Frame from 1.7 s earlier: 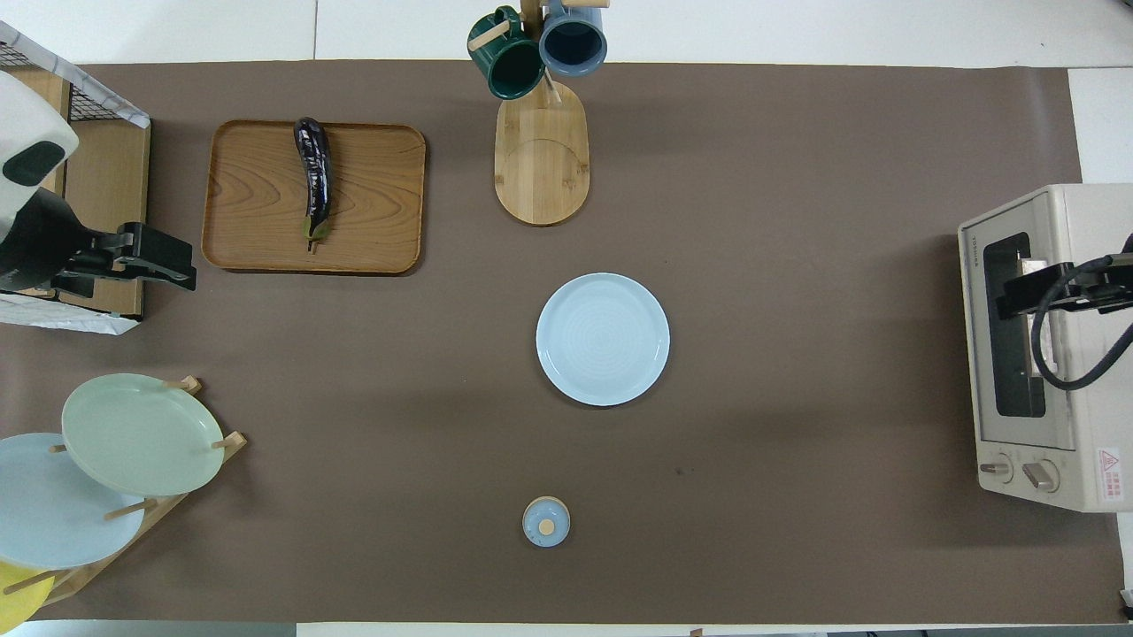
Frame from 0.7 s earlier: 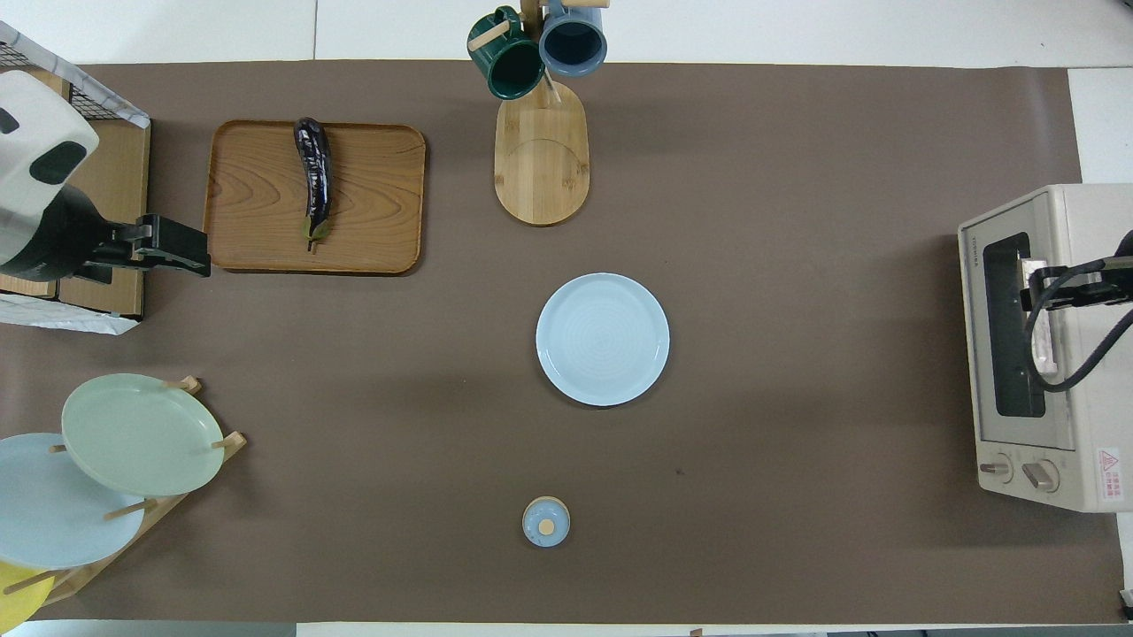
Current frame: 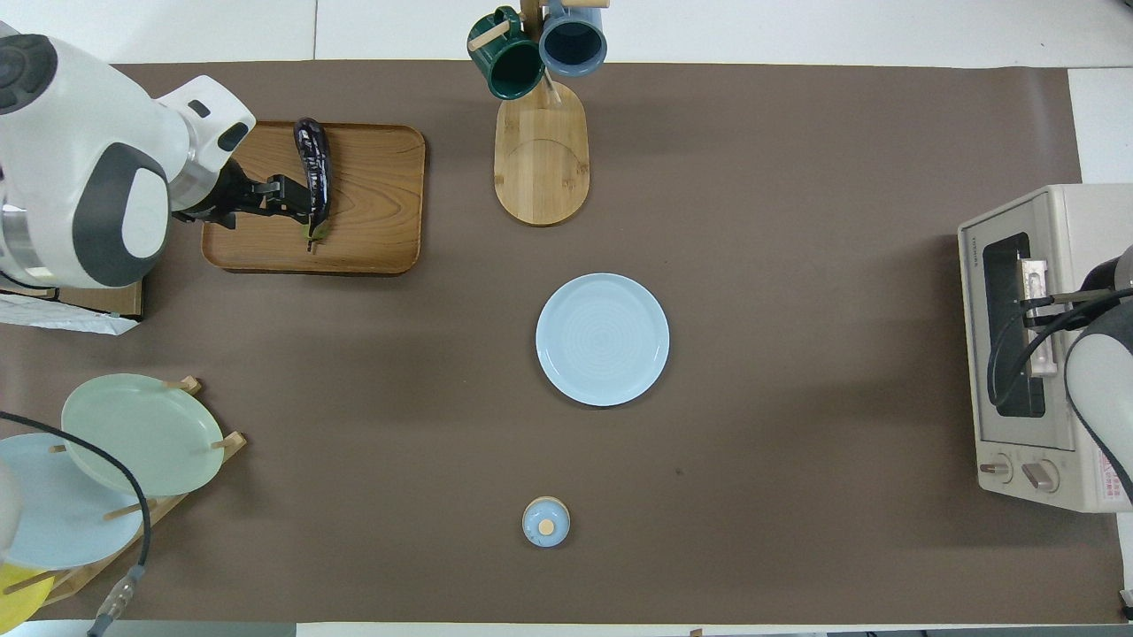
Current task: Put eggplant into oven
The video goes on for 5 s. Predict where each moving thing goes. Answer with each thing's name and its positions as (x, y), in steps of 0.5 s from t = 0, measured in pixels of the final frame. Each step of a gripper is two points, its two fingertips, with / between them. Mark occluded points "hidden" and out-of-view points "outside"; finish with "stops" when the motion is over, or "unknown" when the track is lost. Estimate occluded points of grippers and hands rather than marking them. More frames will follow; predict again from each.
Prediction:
purple eggplant: (315, 180) (315, 180) (315, 180) (317, 181) (327, 180) (401, 219) (527, 304) (593, 349) stops
toaster oven door with window: (1016, 322) (1014, 321) (997, 322) (952, 326) (926, 331) (919, 333) stops
robot's left gripper: (302, 212)/(234, 217) (338, 176)/(279, 176) (347, 186)/(288, 183) (332, 187)/(309, 186) (325, 162)/(304, 165) (412, 217)/(388, 221) (558, 311)/(535, 313) (613, 350)/(592, 351) (617, 347)/(580, 350) (507, 277)/(440, 291) (312, 231)/(238, 245)
robot's right gripper: (1044, 323)/(1044, 323) (1048, 326)/(1048, 327) (1006, 314)/(1005, 314) (908, 304)/(907, 304) (858, 310)/(857, 310) (843, 311)/(842, 311) (805, 291)/(797, 292) (842, 275)/(784, 286) (847, 272)/(780, 285) (812, 262)/(744, 274) (640, 273)/(569, 282)

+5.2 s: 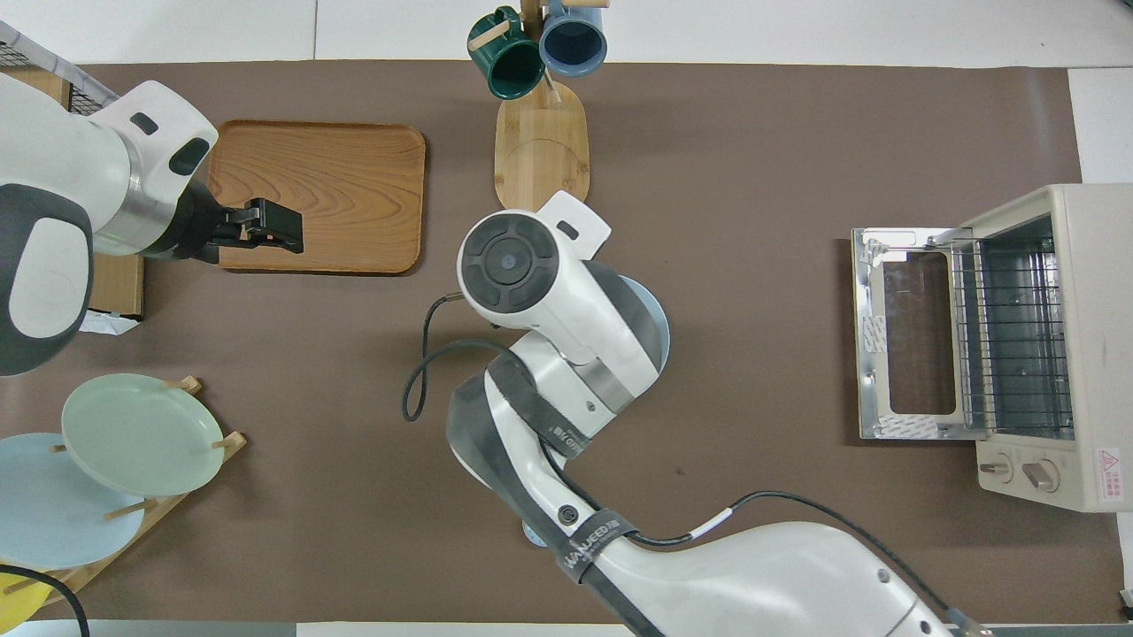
purple eggplant: hidden (598, 349) (598, 349) (606, 346) (642, 335) hidden hidden hidden hidden hidden (1034, 317)
light blue plate: (602, 338) (602, 338) (602, 338) (608, 336) (636, 329) (761, 298) (949, 289) hidden (1002, 320) hidden (1016, 324)
robot's left gripper: (292, 241)/(214, 251) (267, 282)/(181, 283) (237, 324)/(144, 324) (224, 315)/(130, 317) stops
robot's right gripper: (575, 289)/(507, 297) (556, 307)/(497, 315) (561, 329)/(523, 335) (554, 346)/(529, 350) (553, 346)/(551, 346) (675, 298)/(673, 298) (849, 305)/(847, 305) (926, 339)/(924, 340) (944, 344)/(932, 346) (920, 310)/(879, 323) (841, 312)/(840, 312)

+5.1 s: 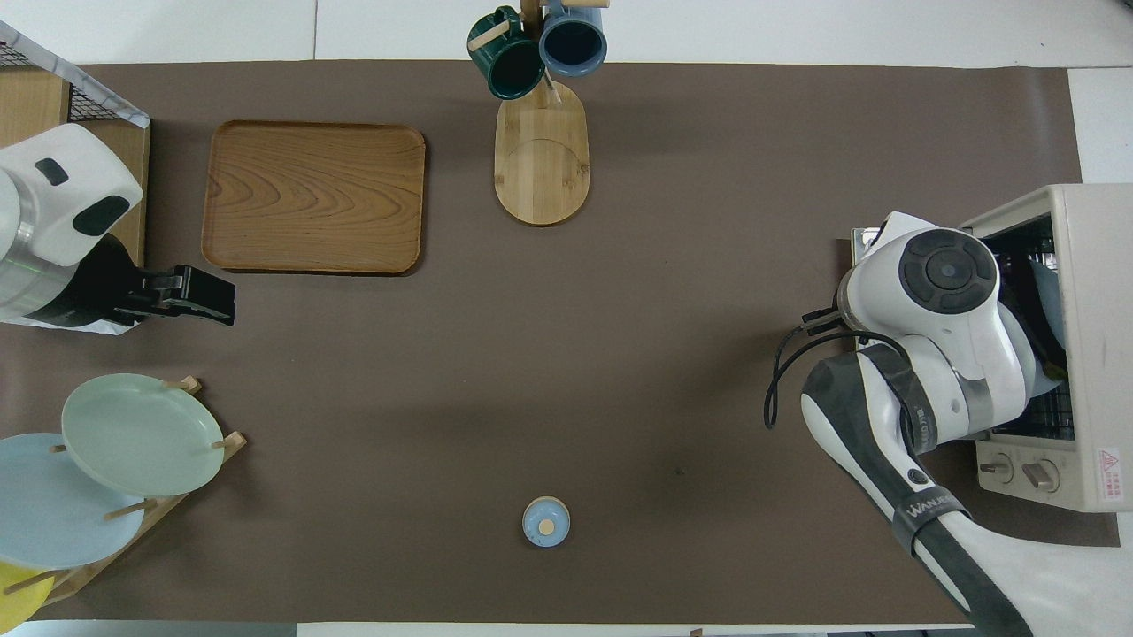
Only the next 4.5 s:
toaster oven door with window: (917, 333) (917, 333) (923, 331) (950, 328) (1002, 323) (1016, 322) stops
robot's right gripper: (839, 314)/(839, 314) (842, 322)/(842, 322) (845, 324)/(844, 324) (899, 311)/(898, 311) (1019, 302)/(1018, 302) (1058, 279)/(1057, 279) (1039, 277)/(1021, 283) (1076, 271)/(987, 289) (1090, 279)/(994, 294) (1087, 286)/(993, 295)

